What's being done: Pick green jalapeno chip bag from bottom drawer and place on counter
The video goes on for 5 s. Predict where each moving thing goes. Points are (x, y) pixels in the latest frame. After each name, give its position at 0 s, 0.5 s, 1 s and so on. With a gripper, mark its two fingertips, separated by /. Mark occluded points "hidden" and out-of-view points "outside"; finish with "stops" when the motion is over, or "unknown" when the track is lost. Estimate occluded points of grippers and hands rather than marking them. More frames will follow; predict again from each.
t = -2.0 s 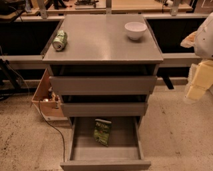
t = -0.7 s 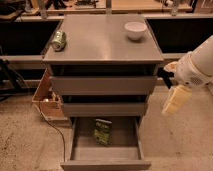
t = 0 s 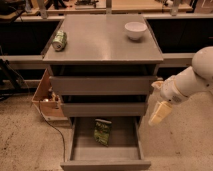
robot gripper with yellow fingers: (150, 124)/(152, 85) (143, 133)/(144, 98) (137, 138)/(141, 106) (133, 141)/(140, 111) (128, 143)/(139, 117) (122, 144)/(133, 120) (116, 145)/(127, 123) (116, 145)/(127, 123) (113, 145)/(125, 125) (108, 149)/(119, 131) (105, 150)/(113, 132)

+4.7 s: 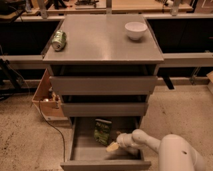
green jalapeno chip bag: (103, 132) (103, 132) (102, 132) (100, 132) (98, 133) (102, 131) (108, 131) (112, 131) (117, 131) (117, 131) (119, 131)
robot gripper with yellow fingers: (107, 150)/(117, 133) (103, 149)/(112, 132) (101, 148)/(109, 132) (99, 146)/(106, 133) (100, 141)/(102, 136) (104, 139)/(104, 136) (108, 138)/(108, 135) (112, 136)/(113, 134) (116, 133)/(116, 131) stops

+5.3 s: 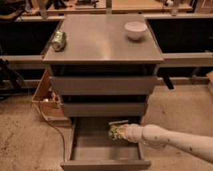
green jalapeno chip bag: (118, 130) (117, 130) (117, 127) (118, 123) (120, 114) (121, 107) (121, 103) (120, 102) (117, 96) (113, 88) (108, 77)
robot gripper with yellow fingers: (117, 131)/(117, 129) (117, 130)/(117, 128) (117, 128)/(118, 125) (118, 123)/(119, 121) (120, 114)/(122, 111) (123, 105)/(125, 101) (125, 101)/(126, 97) (123, 98)/(124, 95) (120, 91)/(121, 87) (116, 81)/(118, 77) (112, 68)/(114, 64)

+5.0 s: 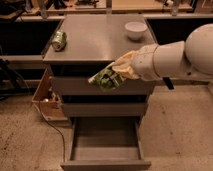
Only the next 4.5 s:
green jalapeno chip bag: (108, 77) (102, 60) (96, 51) (90, 46) (85, 41) (86, 41) (88, 41) (90, 46) stops
robot gripper with yellow fingers: (112, 68)/(114, 64) (106, 49)/(108, 45) (100, 39)/(101, 35) (93, 34)/(95, 31) (86, 29)/(88, 26) (90, 29)/(91, 26) (93, 29)/(95, 26) (95, 41)/(100, 21) (102, 51)/(107, 13) (107, 53)/(111, 10)

